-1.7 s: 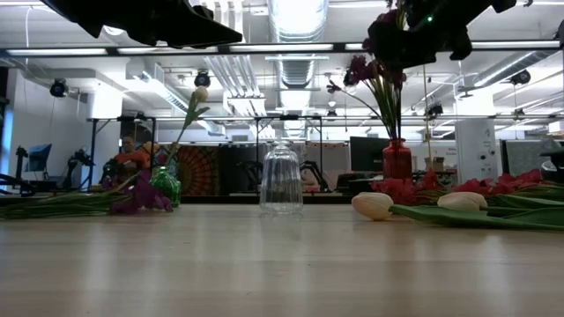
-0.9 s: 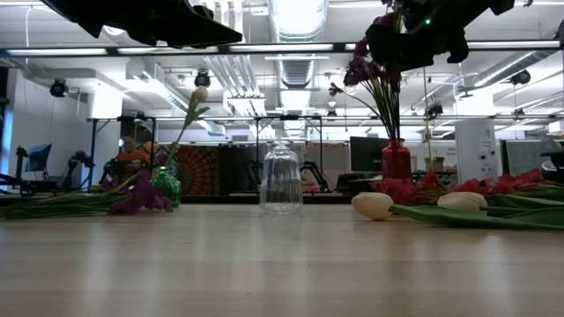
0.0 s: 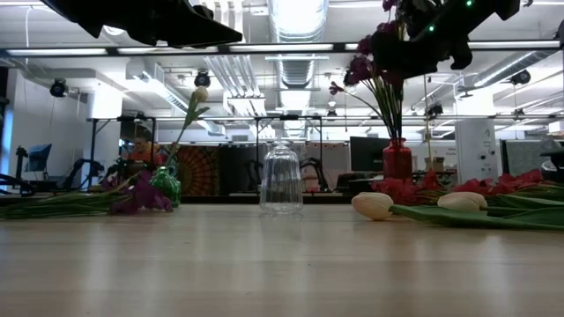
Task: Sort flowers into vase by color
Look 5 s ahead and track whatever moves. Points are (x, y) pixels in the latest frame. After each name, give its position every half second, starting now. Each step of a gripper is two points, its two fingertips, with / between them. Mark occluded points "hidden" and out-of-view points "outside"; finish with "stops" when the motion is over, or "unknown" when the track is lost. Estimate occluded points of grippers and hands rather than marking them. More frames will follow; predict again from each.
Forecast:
robot's right gripper: (392, 78)/(394, 78) (396, 87)/(397, 87) (397, 89)/(398, 89) (397, 91)/(399, 91) (397, 93)/(398, 93) (400, 101)/(402, 101) (401, 101)/(402, 101) (400, 103)/(401, 103) (401, 110)/(402, 110) (400, 110)/(403, 110) (389, 103)/(406, 103)

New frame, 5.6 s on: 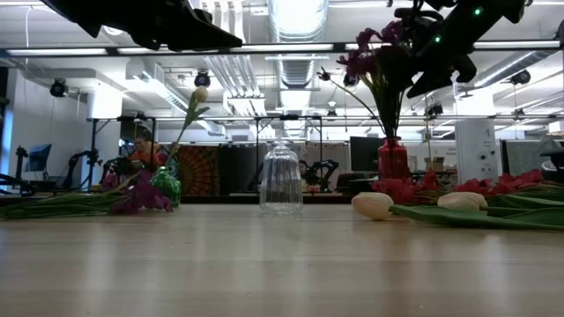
robot's left gripper: (238, 43)/(234, 42) (238, 43)/(234, 42) (238, 43)/(234, 43) (238, 43)/(234, 43) (238, 43)/(234, 43) (238, 43)/(234, 42) (224, 42)/(218, 36) (202, 27)/(193, 17) outside outside outside
robot's right gripper: (388, 95)/(408, 95) (387, 86)/(406, 87) (395, 74)/(414, 76) (397, 52)/(415, 56) (406, 29)/(423, 37) outside/(418, 10) outside (501, 31)/(507, 47) (468, 142)/(481, 145) (481, 198)/(493, 191) (468, 215)/(478, 208)

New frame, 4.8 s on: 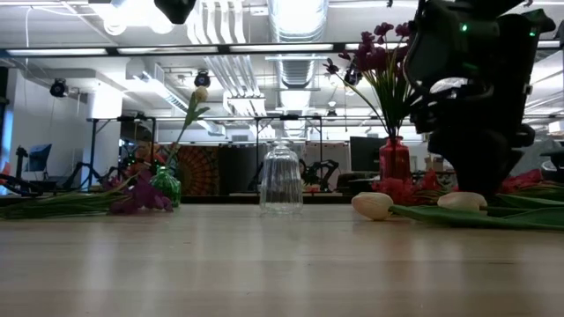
red flower bouquet: (445, 195) (443, 194) (440, 190) (397, 107) (319, 9) (294, 11) (290, 14) (286, 18) (283, 22) stops
robot's left gripper: outside outside outside (211, 39)/(208, 31) (195, 20)/(182, 12) (189, 12)/(180, 8) (187, 11)/(184, 7) (184, 15)/(181, 11) stops
robot's right gripper: (467, 207)/(480, 200) (471, 211)/(475, 209) (469, 201)/(470, 201) (401, 112)/(401, 112) (313, 5)/(314, 6) outside outside outside (282, 12)/(283, 12) stops

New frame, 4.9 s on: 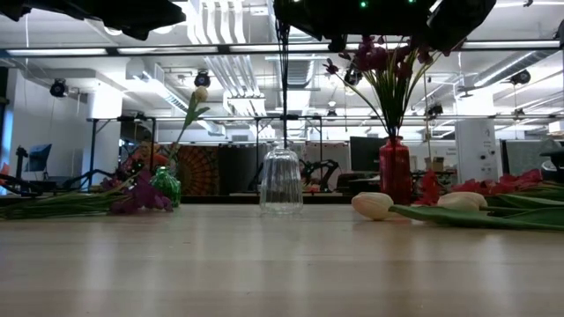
red flower bouquet: (284, 24) (284, 26) (286, 47) (288, 64) (294, 66) (300, 69) (304, 70) stops
robot's left gripper: (184, 16)/(181, 13) (184, 16)/(181, 13) (184, 16)/(181, 13) (184, 17)/(181, 14) (184, 17)/(181, 14) (184, 17)/(181, 14) (184, 18)/(181, 14) (184, 17)/(181, 14) (184, 18)/(181, 14) (189, 13)/(187, 9) (214, 27)/(215, 15)
robot's right gripper: (282, 13)/(282, 14) (281, 13)/(284, 17) (279, 12)/(286, 20) (288, 7)/(295, 18) (289, 12)/(299, 28) (291, 12)/(302, 30) outside/(306, 17) outside/(310, 12) outside/(317, 17) outside/(321, 24) outside/(320, 22)

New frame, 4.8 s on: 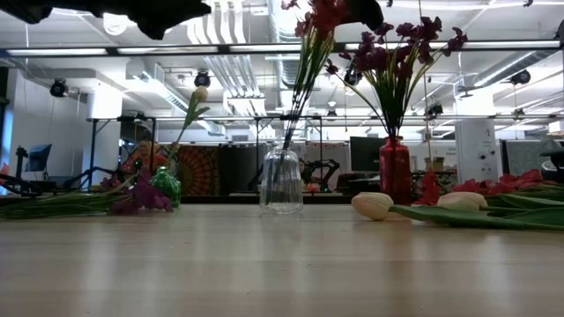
white tulip: (513, 206) (513, 206) (513, 206) (513, 206) (513, 206) (513, 206) (513, 206) (513, 206) (513, 206) (513, 205) (511, 183)
robot's left gripper: (208, 8)/outside (220, 29)/(222, 18) (220, 28)/(222, 18) (220, 28)/(222, 18) (206, 28)/(196, 7) (159, 14)/outside (162, 11)/outside (174, 19)/outside (186, 12)/outside (190, 18)/outside (190, 18)/outside
robot's right gripper: outside/(320, 25) outside/(328, 20) outside/(339, 13) outside outside (499, 45)/(484, 65) (539, 142)/(520, 149) outside outside outside outside

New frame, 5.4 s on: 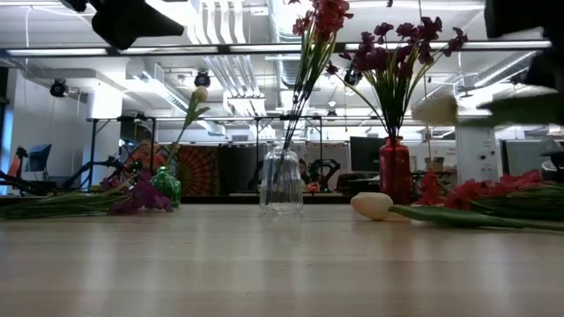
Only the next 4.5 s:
white tulip: (502, 111) (440, 82) (378, 54) (322, 29) (300, 22) (297, 20) (293, 19) (288, 18) (275, 13) (232, 7)
robot's left gripper: (179, 28)/outside outside outside outside outside outside outside outside outside outside

